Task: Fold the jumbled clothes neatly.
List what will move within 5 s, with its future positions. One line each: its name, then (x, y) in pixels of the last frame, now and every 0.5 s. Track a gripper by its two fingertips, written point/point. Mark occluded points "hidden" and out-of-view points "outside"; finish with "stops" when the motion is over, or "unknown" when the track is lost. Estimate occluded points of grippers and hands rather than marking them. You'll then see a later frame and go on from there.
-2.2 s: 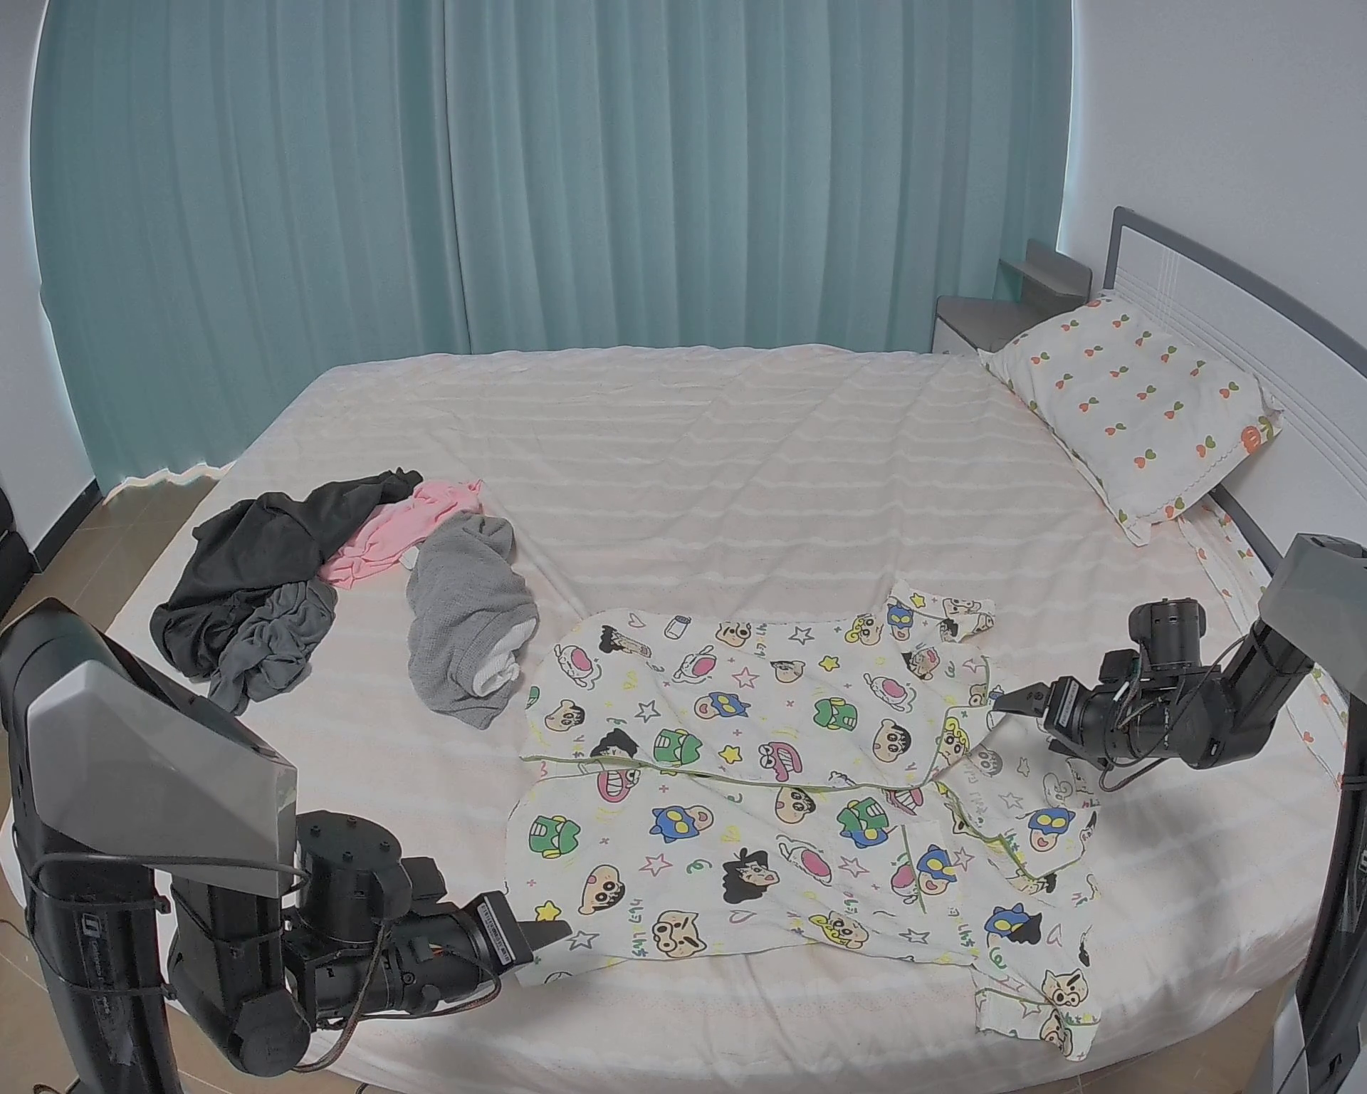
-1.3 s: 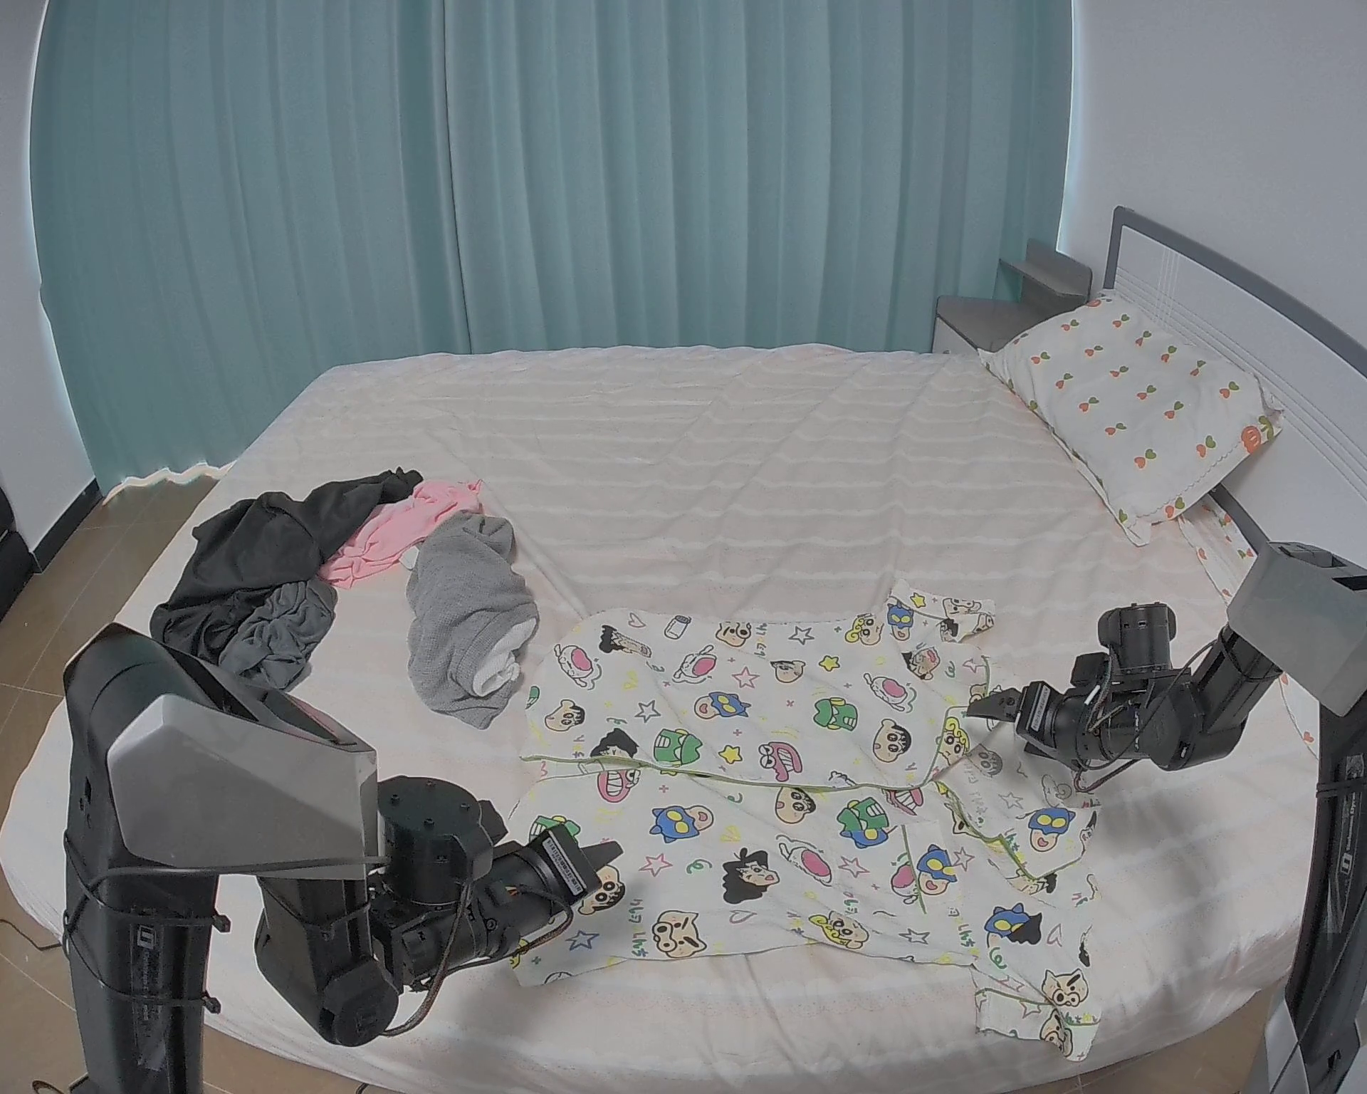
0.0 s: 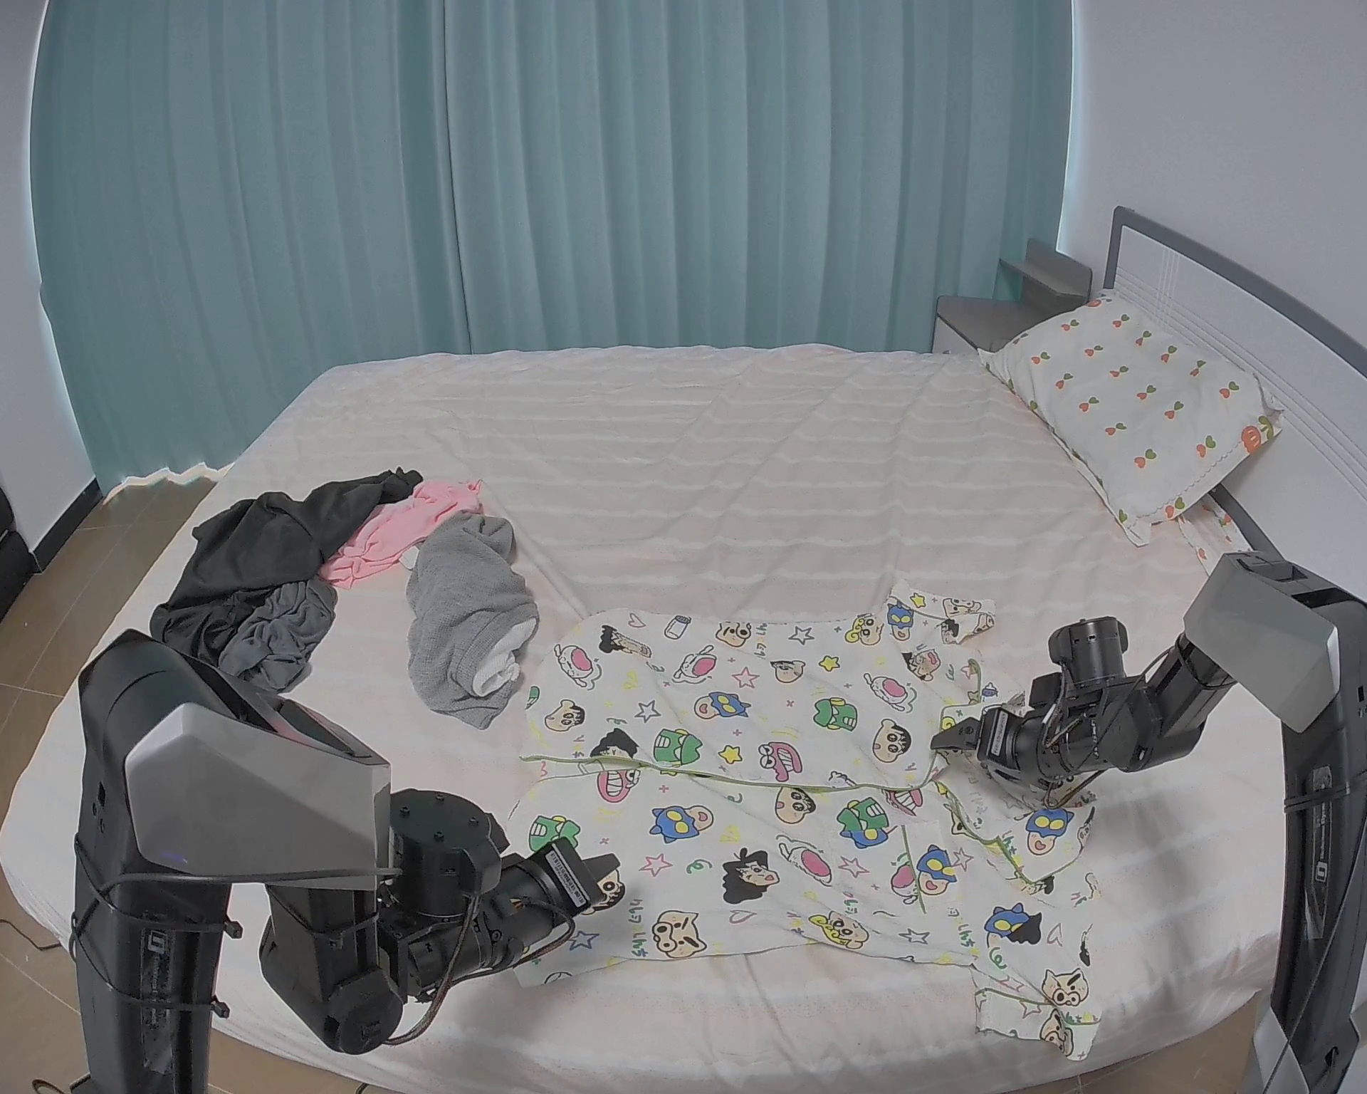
white cartoon-print pajama shirt: (801, 799) (801, 799) (801, 799) (801, 799) (801, 799) (803, 799) (814, 797) (824, 794) (834, 791) stops
robot's right gripper: (937, 745)/(999, 774) (939, 747)/(1003, 776) (1004, 716)/(1063, 747) (1023, 743)/(1078, 773) (1037, 764)/(1050, 771) (1055, 755)/(1058, 756) (1110, 719)/(1112, 720) (1126, 719)/(1128, 721) (1137, 703)/(1139, 705) (1144, 691)/(1151, 695) (1124, 657)/(1178, 692)

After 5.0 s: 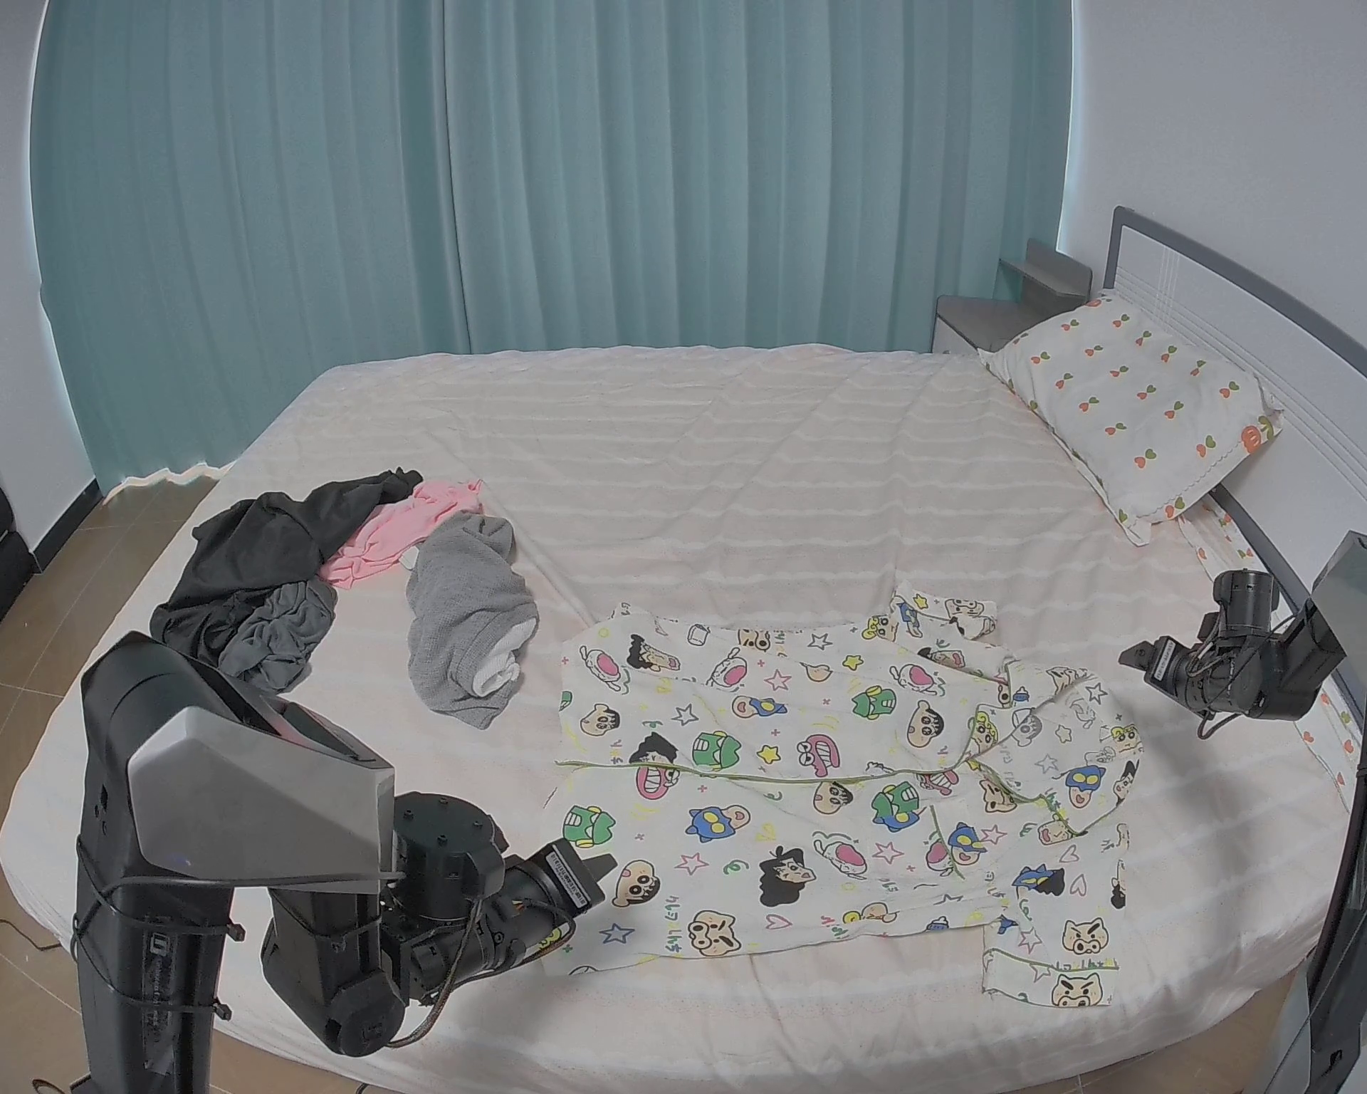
white cartoon-print pajama shirt: (842, 788) (842, 788) (830, 790) (763, 793) (757, 826) (756, 840) stops
robot's right gripper: (1125, 658)/(1178, 693) (1076, 642)/(1134, 678) (1073, 641)/(1132, 678) (1056, 638)/(1117, 673) (1002, 629)/(1066, 664) (953, 607)/(1017, 643) (904, 656)/(966, 692) (891, 690)/(952, 731) (901, 660)/(960, 706) (893, 665)/(950, 716) (898, 615)/(952, 672)

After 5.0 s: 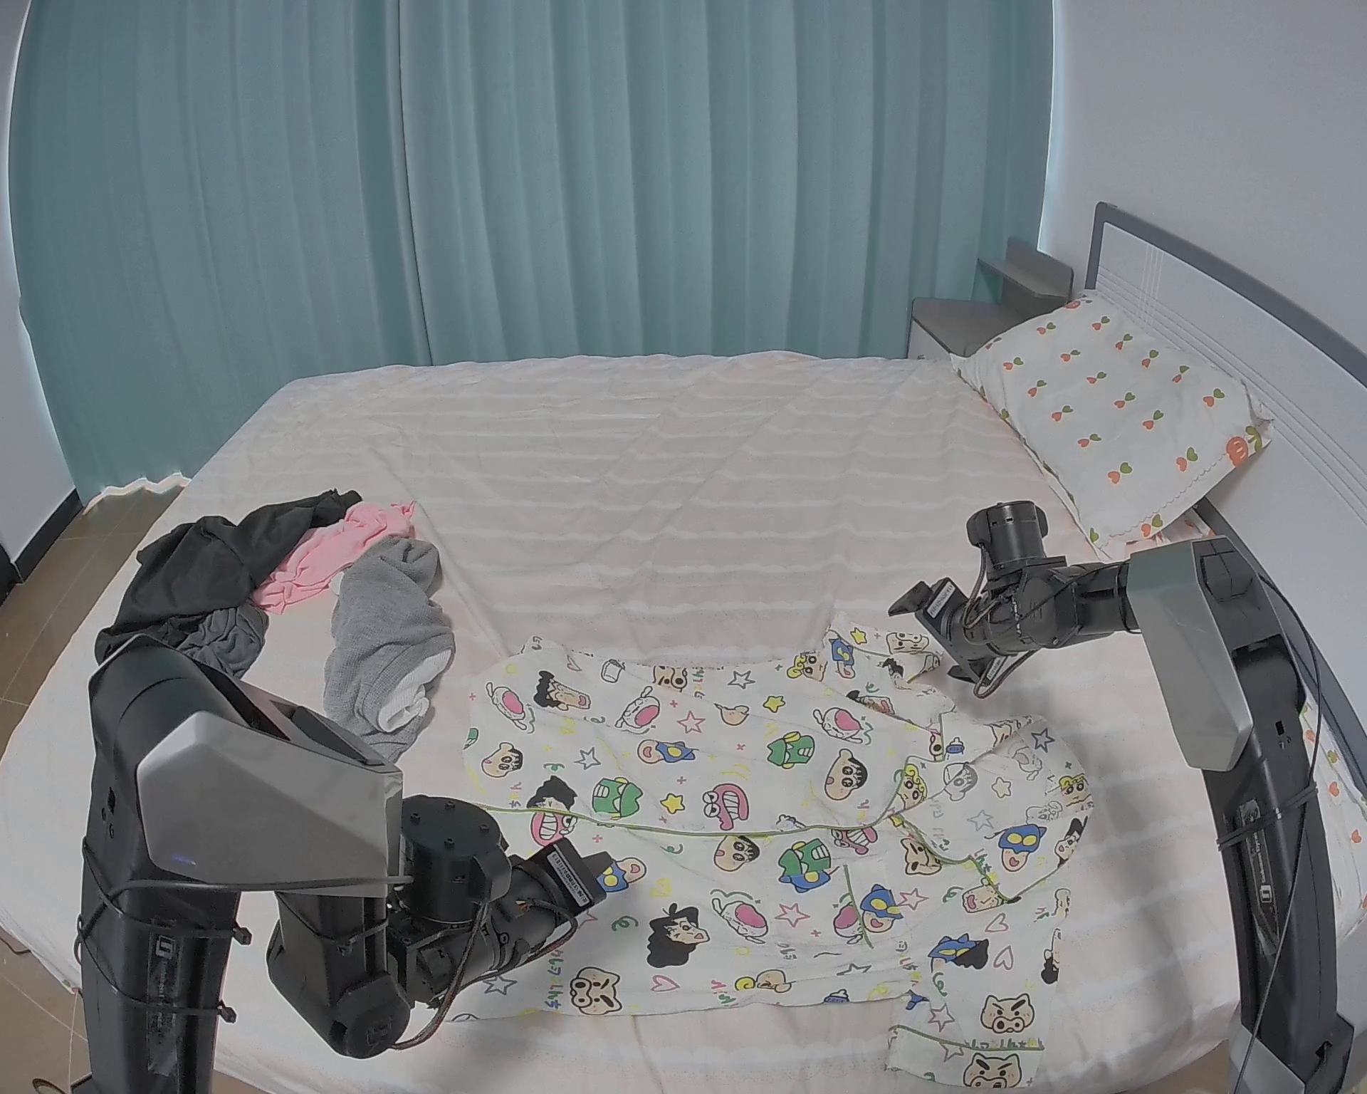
white cartoon-print pajama shirt: (756, 842) (756, 842) (756, 841) (756, 839) (756, 838) (756, 838) (753, 818) (749, 786) (745, 756) stops
robot's left gripper: (601, 859)/(605, 857) (601, 859)/(605, 857) (601, 859)/(604, 857) (601, 859)/(604, 857) (602, 860)/(605, 858) (602, 860)/(605, 857) (599, 863)/(602, 861) (586, 860)/(589, 858) (543, 886)/(546, 884) (465, 917)/(527, 874) (433, 931)/(517, 904)
robot's right gripper: (897, 617)/(951, 675) (877, 648)/(931, 702) (907, 676)/(909, 678) (908, 626)/(911, 629) (912, 614)/(917, 619) (902, 581)/(961, 620) (936, 518)/(998, 554) (975, 643)/(1040, 672) (1032, 824)/(1092, 834) (1048, 878)/(1105, 882) (1047, 879)/(1103, 883)

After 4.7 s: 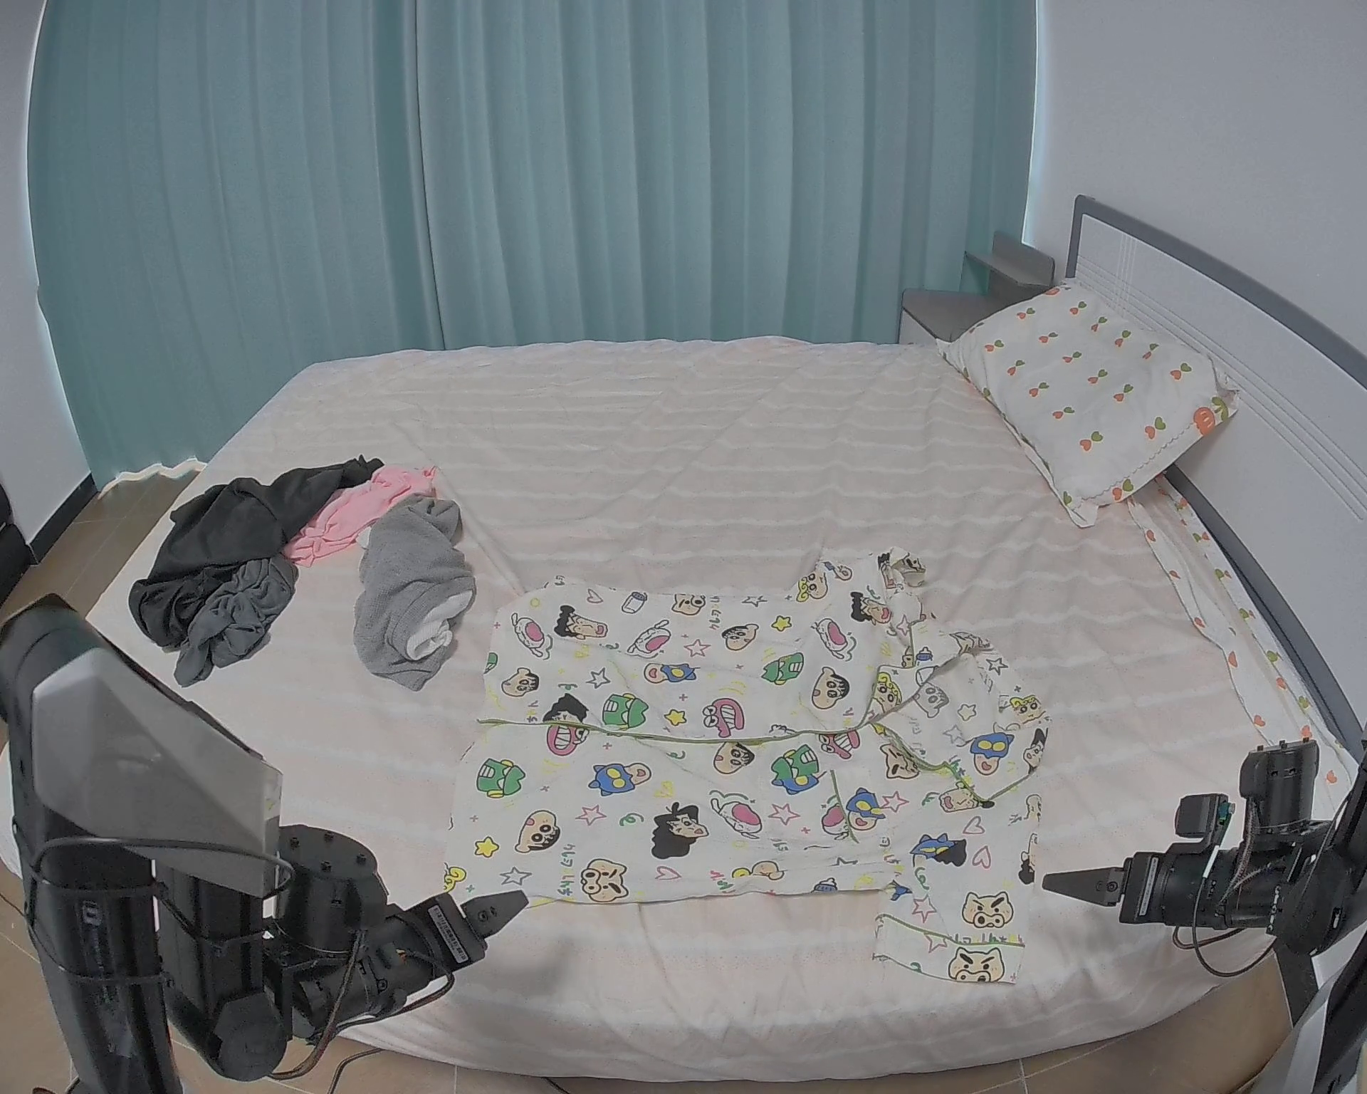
robot's left gripper: (437, 939)/(516, 902) (437, 922)/(520, 895) (445, 894)/(529, 870) (490, 887)/(494, 887) (454, 884)/(458, 882) (441, 884)/(444, 883) (432, 887)/(435, 885) (433, 885)/(436, 884) (434, 889)/(437, 887) (433, 894)/(436, 892) (431, 903)/(435, 901)
robot's right gripper: (1047, 879)/(1104, 883) (1046, 880)/(1102, 883) (1045, 880)/(1102, 884) (1040, 875)/(1096, 880) (1022, 917)/(1080, 919) (996, 946)/(1059, 940) (973, 959)/(1040, 945) (943, 969)/(1016, 948) (981, 966)/(988, 964) (992, 975)/(995, 974) (1003, 1001)/(1006, 1000)

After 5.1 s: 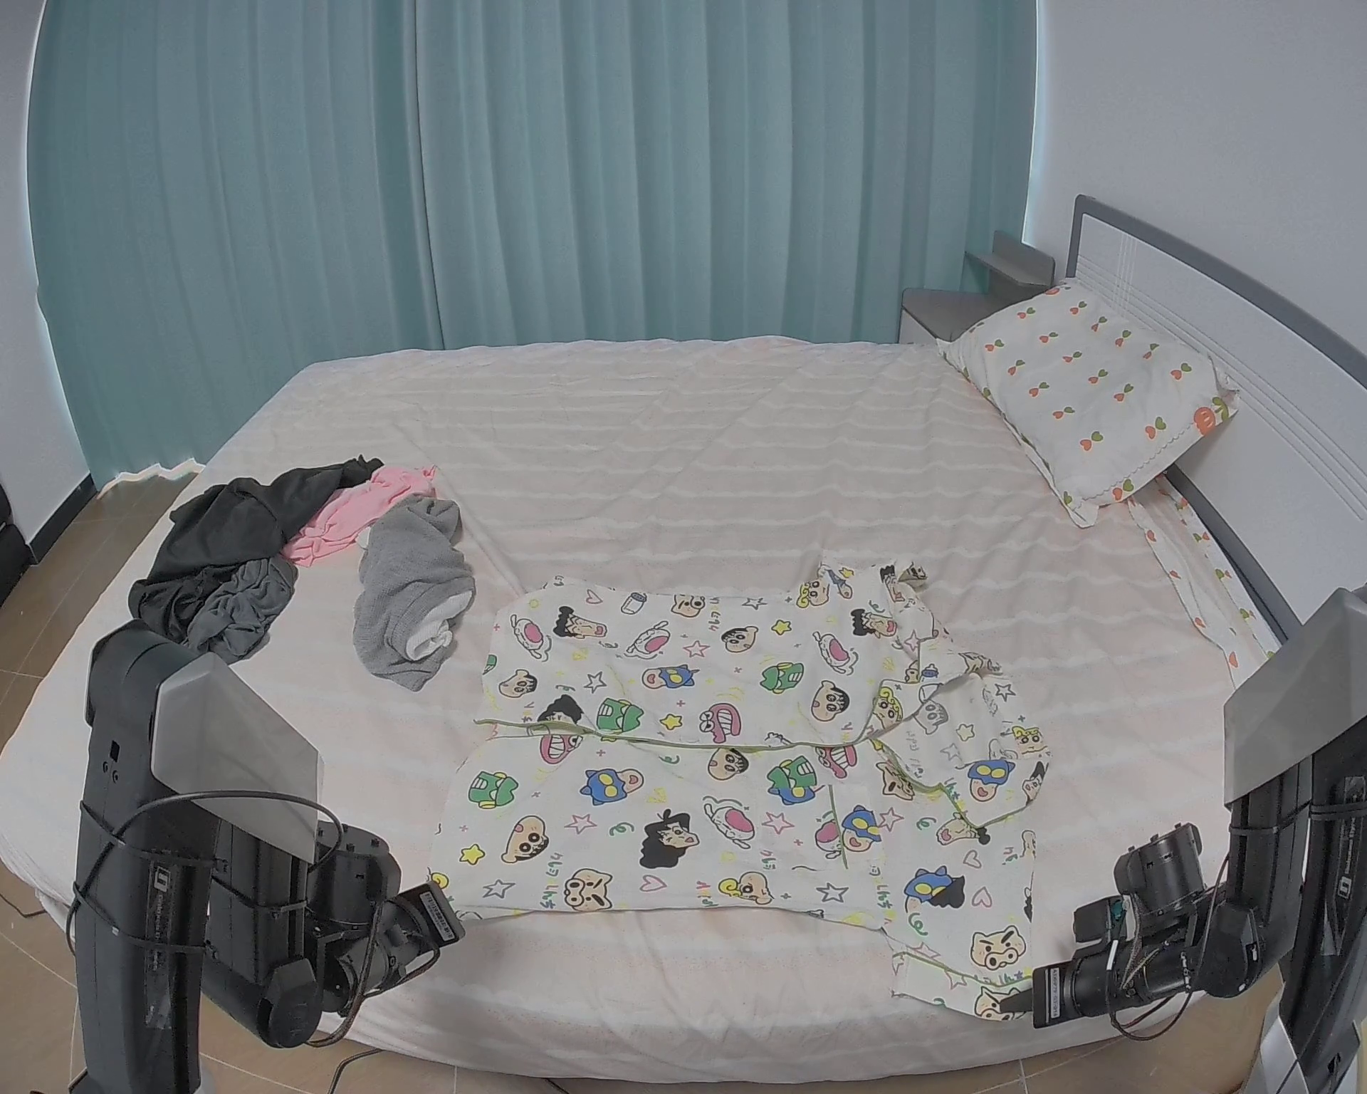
white cartoon-print pajama shirt: (739, 759) (737, 777) (735, 796) (735, 806) (737, 810) (739, 806) (744, 795) (747, 777) (748, 763) stops
robot's left gripper: (431, 906)/(435, 904) (426, 925)/(430, 924) (415, 954)/(419, 953) (420, 957)/(424, 956) (427, 957)/(431, 956) (427, 982)/(431, 981) (437, 908)/(441, 906) (433, 844)/(437, 843) (430, 795)/(433, 793) (446, 775)/(450, 773) (455, 764)/(458, 762)
robot's right gripper: (1006, 1011)/(1009, 1011) (1027, 1034)/(1030, 1033) (1041, 1054)/(1044, 1052) (1050, 1065)/(1053, 1064) (1050, 1056)/(1053, 1054) (1053, 1063)/(1056, 1061) (1056, 943)/(1059, 941) (1067, 837)/(1070, 836) (1060, 801)/(1063, 801) (1047, 756)/(1050, 755) (1033, 734)/(1036, 734)

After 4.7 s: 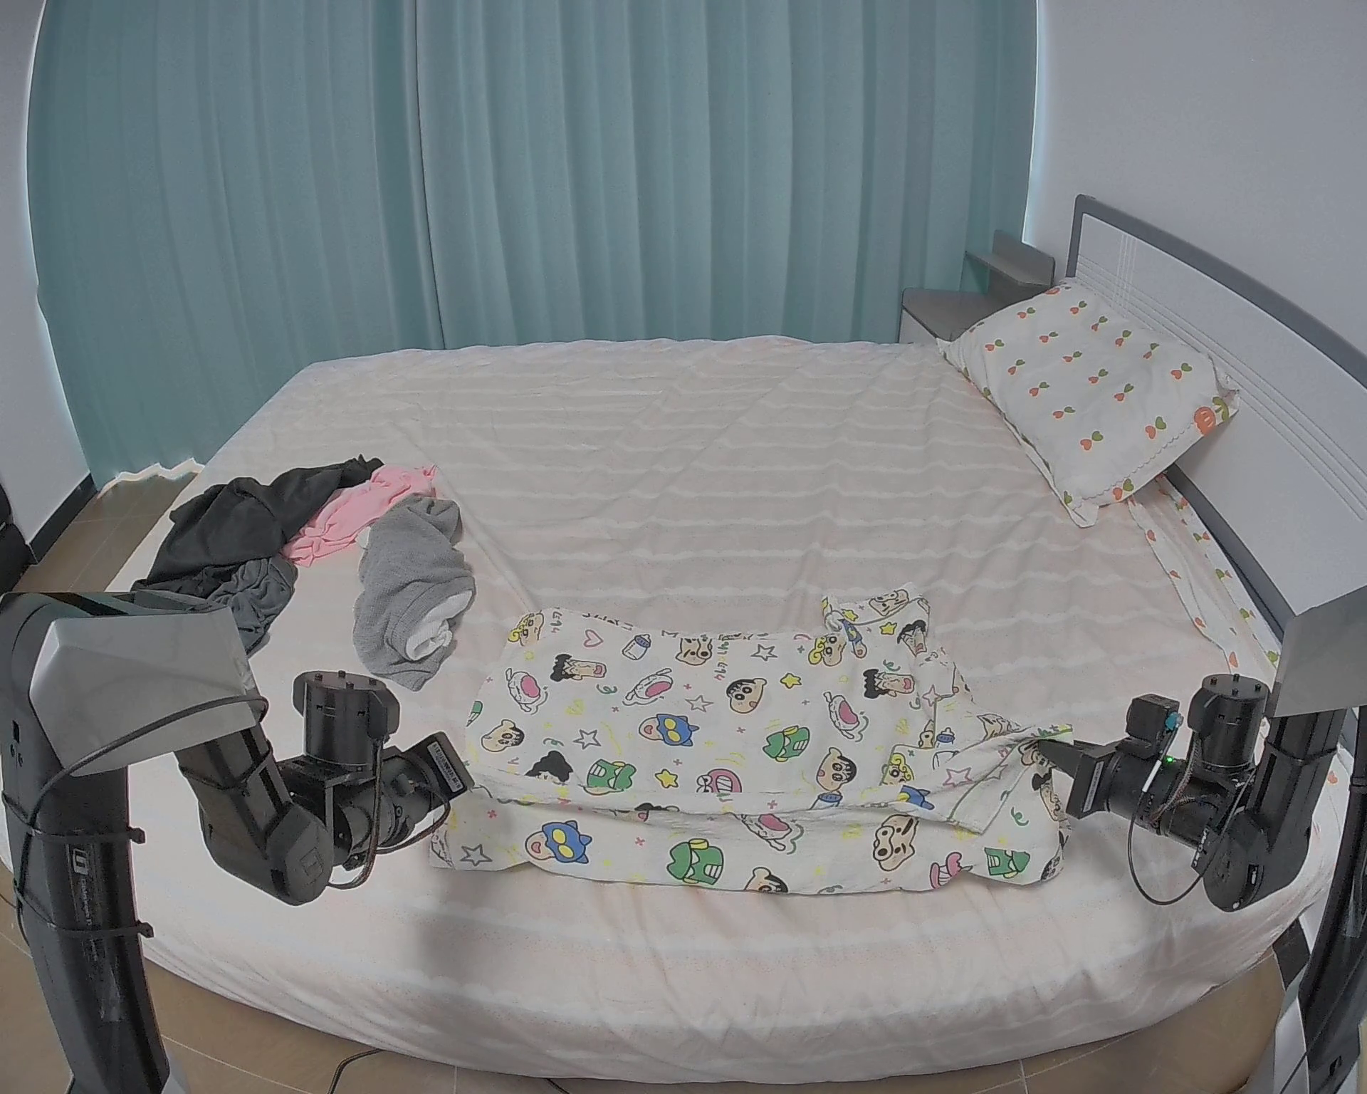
robot's left gripper: (449, 766)/(453, 764) (460, 762)/(463, 760) (470, 755)/(473, 753) (475, 746)/(478, 744) (428, 764)/(495, 708) (445, 823)/(494, 746) (461, 820)/(491, 739) (472, 853)/(509, 779) (473, 858)/(513, 786) stops
robot's right gripper: (1041, 740)/(1043, 739) (1028, 727)/(1031, 726) (1019, 724)/(1022, 724) (1018, 732)/(1020, 731) (999, 730)/(1061, 730) (992, 707)/(1044, 742) (945, 766)/(995, 816) (938, 786)/(989, 833) (923, 785)/(980, 822) (930, 772)/(987, 807) (964, 794)/(967, 796)

